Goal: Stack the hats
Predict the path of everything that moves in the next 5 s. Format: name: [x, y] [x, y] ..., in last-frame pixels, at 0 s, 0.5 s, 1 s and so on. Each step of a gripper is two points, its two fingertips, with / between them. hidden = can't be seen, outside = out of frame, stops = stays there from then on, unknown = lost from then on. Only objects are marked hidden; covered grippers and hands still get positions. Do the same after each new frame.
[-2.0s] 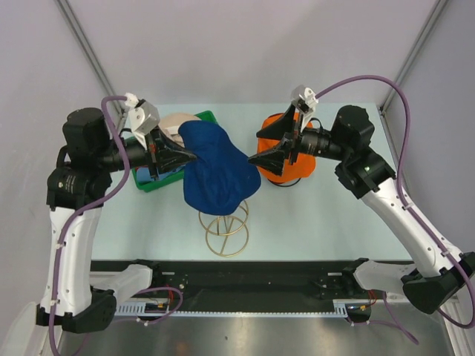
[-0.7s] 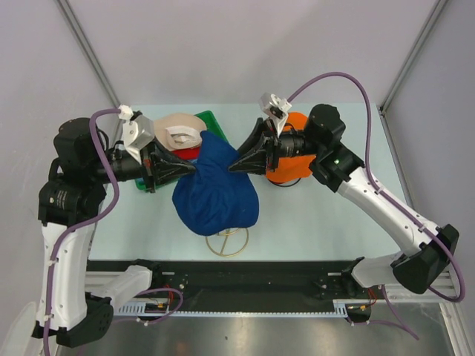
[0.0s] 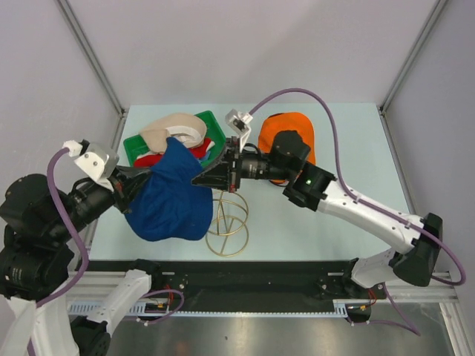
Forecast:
navy blue bucket hat: [171, 196] [216, 208] [230, 215] [230, 223] stops
beige bucket hat: [174, 133] [174, 133] [174, 133] [174, 133] [174, 133] [174, 133] [174, 133] [176, 133] [177, 124] [185, 114] [217, 139]
robot's left gripper: [152, 167]/[152, 167] [146, 153]/[174, 169] [152, 149]/[179, 166] [173, 157]/[197, 172] [181, 177]/[204, 187] [160, 158]/[186, 157] [156, 131]/[178, 126] [164, 143]/[178, 140] [163, 120]/[163, 120] [170, 82]/[170, 82] [205, 108]/[205, 108]
robot's right gripper: [192, 178]/[192, 178] [231, 187]/[231, 187] [254, 195]/[254, 195] [262, 214]/[262, 214] [255, 226]/[270, 226] [278, 219]/[297, 219] [285, 203]/[307, 204] [288, 194]/[309, 197] [288, 193]/[309, 195] [274, 173]/[296, 169] [255, 172]/[276, 162]

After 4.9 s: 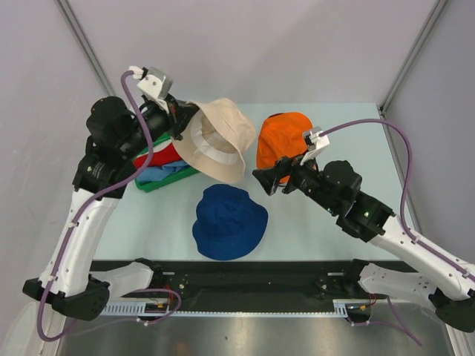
navy blue bucket hat: [229, 223] [229, 223] [229, 223] [229, 223] [227, 223] [226, 224] [225, 226] [223, 229] stops
beige bucket hat: [216, 139] [220, 139] [225, 136] [226, 156] [226, 173] [223, 188] [224, 195] [226, 201] [227, 205] [226, 209] [227, 212]
robot's left gripper: [198, 105]/[198, 105] [214, 106]/[214, 106] [218, 103]/[218, 103] [210, 142]/[210, 142] [201, 170]/[202, 170] [180, 190]/[199, 202] [195, 213]/[206, 224] [198, 223]/[210, 226] [198, 222]/[208, 220] [198, 216]/[198, 216] [197, 217]/[197, 217]
robot's right gripper: [254, 170]/[275, 161] [248, 172]/[269, 161] [247, 160]/[265, 153] [256, 152]/[256, 152] [246, 186]/[246, 186] [241, 202]/[241, 202] [238, 210]/[238, 210] [238, 220]/[238, 220] [239, 223]/[239, 223] [240, 232]/[240, 232] [242, 242]/[242, 242]

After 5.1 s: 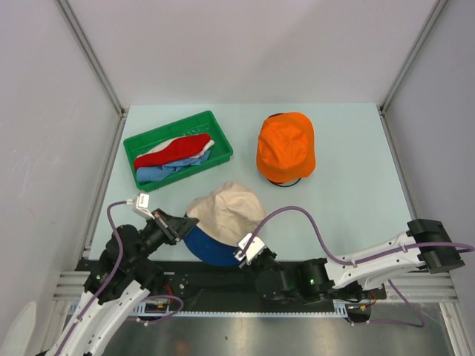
navy blue bucket hat: [220, 230] [217, 232] [217, 232] [222, 224] [227, 216] [229, 214] [229, 214] [229, 212] [231, 205] [230, 200] [230, 199]
beige bucket hat: [227, 213] [223, 223] [223, 223] [230, 217] [234, 211] [235, 209] [234, 209] [233, 208] [232, 203] [231, 198] [231, 197]
robot's left gripper: [196, 218]/[196, 218] [192, 218]/[192, 218] [193, 217]/[193, 217] [206, 199]/[206, 199] [188, 170]/[209, 169] [198, 203]/[211, 203] [207, 213]/[213, 212] [209, 208]/[209, 208] [208, 202]/[208, 202] [207, 196]/[207, 196] [167, 170]/[191, 164]
robot's right gripper: [242, 243]/[242, 243] [236, 265]/[254, 243] [243, 248]/[264, 226] [233, 234]/[254, 216] [235, 227]/[258, 211] [237, 222]/[261, 207] [240, 219]/[265, 204] [237, 209]/[262, 194] [228, 198]/[251, 185] [227, 193]/[250, 182] [231, 186]/[255, 172]

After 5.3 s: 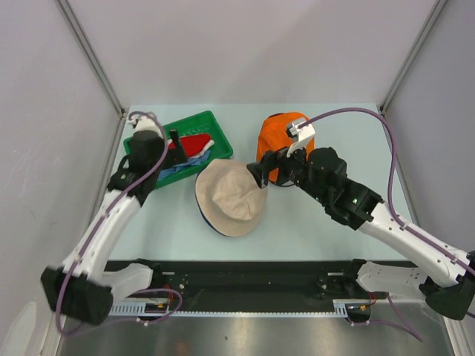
red bucket hat: [174, 151] [174, 148] [185, 142] [197, 134] [210, 126] [218, 131] [218, 132] [214, 137] [223, 138] [237, 121] [254, 109]
robot's left gripper: [157, 156]/[182, 149] [166, 149]/[189, 148] [173, 143]/[173, 143] [159, 97]/[159, 97] [195, 113]/[195, 113] [200, 121]/[200, 121] [200, 121]/[200, 121] [200, 128]/[200, 128] [203, 123]/[203, 123] [213, 107]/[213, 107] [239, 92]/[239, 92]
robot's right gripper: [248, 166]/[272, 153] [259, 173]/[282, 162] [260, 175]/[283, 164] [245, 162]/[267, 149] [236, 155]/[254, 135] [252, 145]/[269, 124] [250, 152]/[262, 127] [246, 151]/[257, 126] [247, 144]/[247, 144] [250, 117]/[250, 117] [277, 94]/[277, 94]

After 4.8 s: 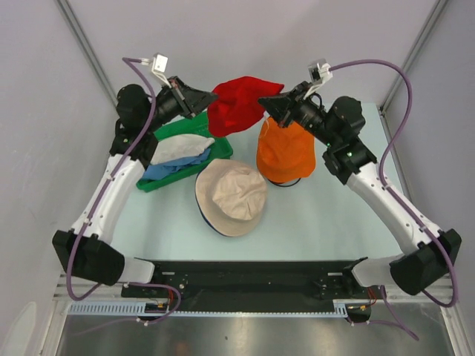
red bucket hat: [240, 105] [267, 114] [275, 121] [273, 120] [273, 127] [277, 140] [290, 146] [291, 146] [292, 145] [292, 144] [288, 144]
robot's left gripper: [218, 95]/[218, 95] [250, 103]/[250, 103] [247, 115]/[256, 116] [254, 112]/[254, 112] [252, 105]/[252, 105] [258, 119]/[261, 119] [244, 114]/[256, 114] [256, 122]/[268, 125] [266, 126]/[273, 131] [272, 122]/[272, 122] [266, 120]/[266, 120]
robot's right gripper: [260, 98]/[260, 98] [292, 105]/[292, 105] [300, 126]/[300, 126] [293, 124]/[293, 124] [298, 124]/[298, 124] [304, 148]/[304, 148] [316, 162]/[316, 162] [318, 156]/[318, 156] [318, 152]/[318, 152] stops

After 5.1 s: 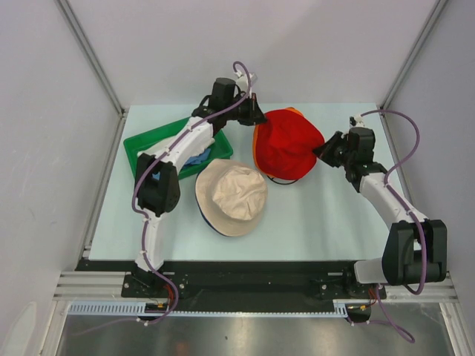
robot's left gripper: [266, 120]/[266, 120] [263, 119]/[263, 119] [263, 121]/[263, 121] [263, 122]/[263, 122] [262, 120]/[262, 120] [260, 121]/[260, 121] [261, 122]/[261, 122] [244, 119]/[262, 123] [180, 89]/[208, 90] [155, 165]/[180, 167] [160, 164]/[182, 167]
robot's right gripper: [315, 151]/[315, 151] [312, 149]/[327, 158] [316, 135]/[329, 140] [313, 136]/[315, 137] [311, 137]/[311, 137] [311, 139]/[311, 139] [313, 141]/[313, 141] [314, 150]/[326, 155] [335, 144]/[357, 154] [328, 147]/[350, 156] [329, 148]/[350, 157]

